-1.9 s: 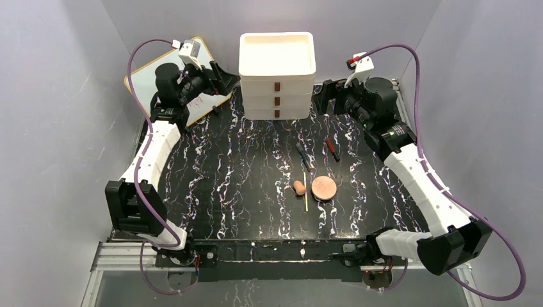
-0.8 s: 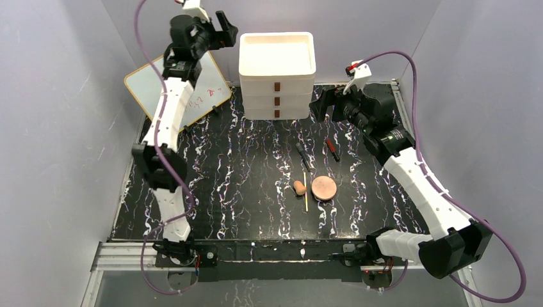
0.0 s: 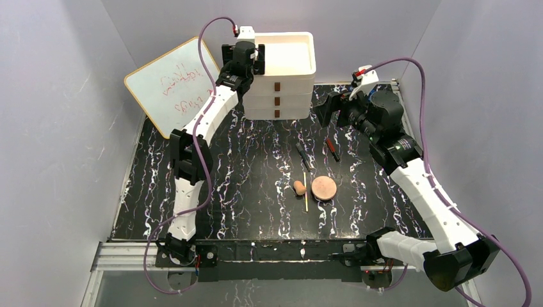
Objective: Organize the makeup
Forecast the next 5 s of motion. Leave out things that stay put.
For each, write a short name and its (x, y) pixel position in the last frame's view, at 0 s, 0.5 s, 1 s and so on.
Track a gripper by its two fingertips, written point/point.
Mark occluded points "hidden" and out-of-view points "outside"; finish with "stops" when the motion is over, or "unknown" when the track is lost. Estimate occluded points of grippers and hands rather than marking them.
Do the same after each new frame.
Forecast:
white drawer organizer: (277, 75) (277, 75) (276, 75) (273, 79) (270, 83) (268, 85) (268, 85) (268, 85) (271, 87) stops
white drawer with brown handle: (277, 78) (277, 78) (276, 78) (273, 81) (269, 86) (268, 88) (268, 89) (268, 88) (271, 94) (269, 111) (269, 116)
white drawer with brown handle: (277, 92) (277, 92) (276, 92) (273, 96) (270, 101) (269, 103) (269, 103) (269, 103) (271, 105) hidden hidden
robot's left gripper: (234, 62)/(257, 60) (226, 53)/(242, 49) (231, 56)/(246, 52) (241, 54)/(243, 54) (232, 65)/(235, 65) (233, 66)/(235, 65) (234, 66)/(236, 66) (234, 66)/(236, 65) (236, 66)/(238, 66) stops
robot's right gripper: (314, 107)/(337, 101) (312, 110)/(335, 104) (308, 113)/(331, 107) (306, 118)/(327, 113) (281, 135)/(301, 129) (250, 122)/(272, 116) (252, 101)/(270, 99) (270, 96)/(274, 96) (273, 101)/(274, 101) (268, 127)/(268, 127) (255, 145)/(275, 144)

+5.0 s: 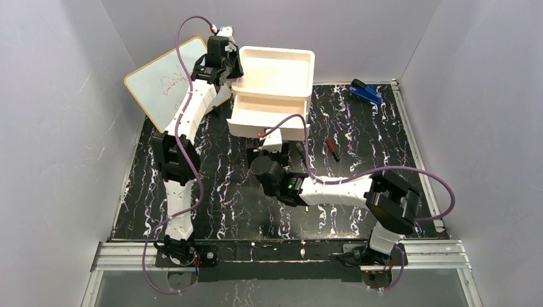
round peach powder puff: hidden hidden (323, 187) (323, 187) (324, 186) (325, 175) (320, 139) (289, 104) (277, 103) (282, 111) (283, 111)
robot's left gripper: (239, 68)/(242, 68) (238, 68)/(241, 67) (233, 66)/(236, 66) (228, 65)/(231, 64) stops
robot's right gripper: (254, 149)/(276, 147) (289, 160)/(314, 159) (329, 167)/(351, 175) (331, 180)/(341, 184) (331, 183)/(334, 184) (335, 179)/(335, 179) (331, 135)/(331, 135) (299, 98)/(299, 98) (285, 97)/(285, 97) (281, 99)/(291, 99) (288, 97)/(300, 96)

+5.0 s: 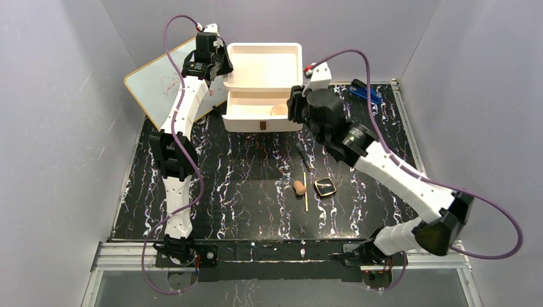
robot's right gripper: (288, 101)/(300, 99) (308, 158)/(320, 156) (308, 183)/(318, 182) (306, 183)/(319, 182) (312, 182)/(331, 181) (307, 183)/(325, 182) (326, 180)/(345, 185) (320, 189)/(344, 196) (316, 196)/(339, 202) (317, 197)/(336, 202) (299, 159)/(319, 163)

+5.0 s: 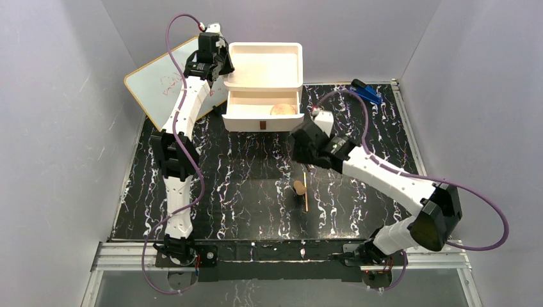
white drawer with brown handle: (264, 110) (264, 110) (264, 110) (264, 110) (264, 110) (264, 110) (264, 110) (263, 105) (265, 92) (265, 82) (266, 84)
round peach powder puff: (283, 111) hidden hidden hidden hidden hidden (283, 111) (281, 106) (283, 92) hidden hidden
black square compact: hidden hidden hidden hidden hidden hidden (272, 107) (269, 101) (270, 90) hidden hidden
robot's right gripper: (297, 155)/(317, 159) (273, 119)/(294, 119) (261, 100)/(282, 99) (265, 109)/(284, 107) (260, 106)/(285, 103) (269, 91)/(298, 87) (254, 153)/(278, 148) (232, 125)/(257, 120) (241, 111)/(265, 105) (263, 87)/(286, 83) (266, 112)/(288, 108)

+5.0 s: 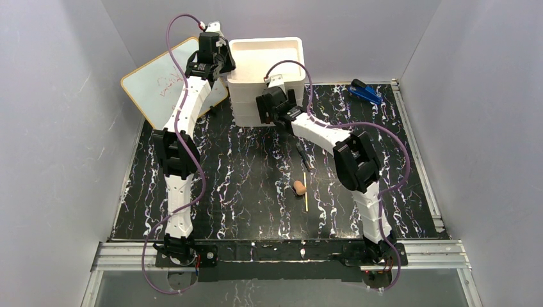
white drawer with brown handle: (267, 99) (267, 99) (267, 100) (267, 104) (263, 122) (263, 129) (263, 129) (264, 127) (267, 124) (269, 121) (271, 118)
robot's right gripper: (266, 113)/(288, 109) (266, 110)/(282, 108) (266, 106)/(266, 106) (266, 115)/(266, 115) (258, 143)/(258, 143) (247, 160)/(271, 153) (316, 130)/(342, 135) (329, 143)/(352, 149) (326, 146)/(347, 152) (332, 151)/(345, 155) (336, 148)/(336, 148)

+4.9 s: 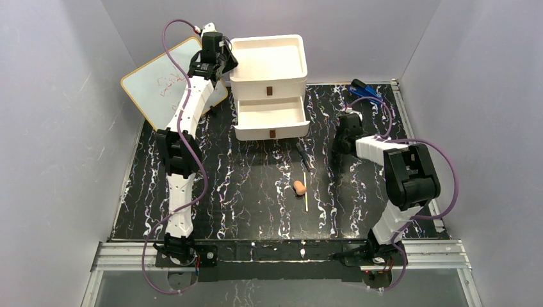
red lip gloss tube: hidden (334, 83) (301, 96) (287, 105) (282, 117) stops
black mascara tube: (303, 156) (303, 156) (303, 156) (303, 156) (303, 156) (303, 156) (303, 156) (303, 156) hidden hidden (305, 133)
robot's right gripper: (336, 148)/(336, 148) (337, 104)/(337, 104) (299, 95)/(299, 95) (287, 105)/(287, 105) (276, 118)/(293, 117) (295, 107)/(318, 104) (311, 157)/(331, 155) (305, 158)/(323, 158) (297, 154)/(312, 153) (306, 156)/(307, 155) (309, 142)/(311, 142)

